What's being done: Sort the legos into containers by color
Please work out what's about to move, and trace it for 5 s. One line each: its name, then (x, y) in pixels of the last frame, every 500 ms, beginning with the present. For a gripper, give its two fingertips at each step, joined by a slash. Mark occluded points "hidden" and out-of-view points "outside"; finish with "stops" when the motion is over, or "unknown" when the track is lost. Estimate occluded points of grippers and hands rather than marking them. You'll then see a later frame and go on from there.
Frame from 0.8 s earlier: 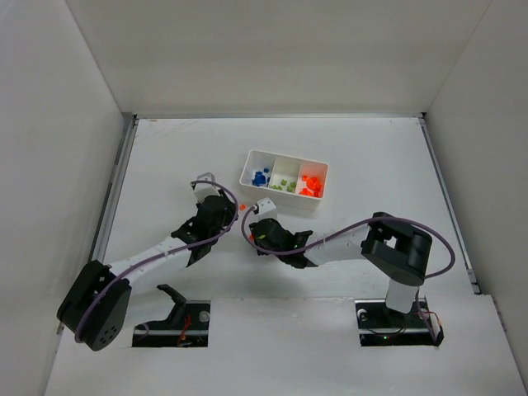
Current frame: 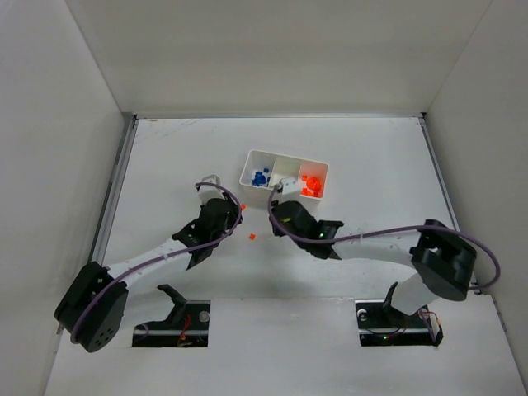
small orange lego: (243, 207) hidden hidden hidden (314, 180) stops
robot's left gripper: (232, 209)/(239, 207) (263, 193)/(270, 193) (296, 177)/(303, 177) (288, 178)/(299, 177) (236, 204)/(247, 202) (236, 205)/(246, 202) (240, 204)/(246, 203) (234, 208)/(239, 207) (222, 204)/(227, 202) stops
robot's right gripper: (272, 217)/(274, 216) (310, 179)/(316, 179) (325, 176)/(334, 177) (321, 192)/(328, 193) (290, 216)/(296, 215) (284, 220)/(291, 219) (282, 221)/(289, 219) (265, 232)/(274, 228) (253, 240)/(261, 235) (250, 236)/(255, 232) (257, 232)/(260, 230)

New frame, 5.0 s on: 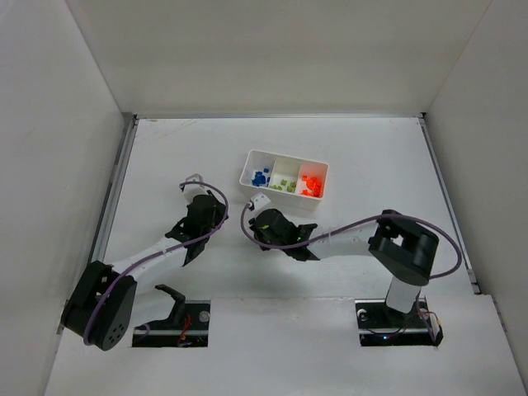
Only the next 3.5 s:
robot's left gripper: (219, 207)/(223, 205) (237, 206)/(241, 205) (270, 186)/(274, 185) (302, 174)/(310, 174) (279, 175)/(307, 173) (208, 195)/(235, 184) (177, 224)/(202, 206) (181, 217)/(204, 198)
robot's right gripper: (256, 235)/(258, 233) (302, 177)/(305, 177) (313, 177)/(324, 178) (337, 186)/(347, 189) (337, 185)/(346, 188) (339, 183)/(350, 187) (338, 180)/(362, 190) (342, 188)/(366, 199)

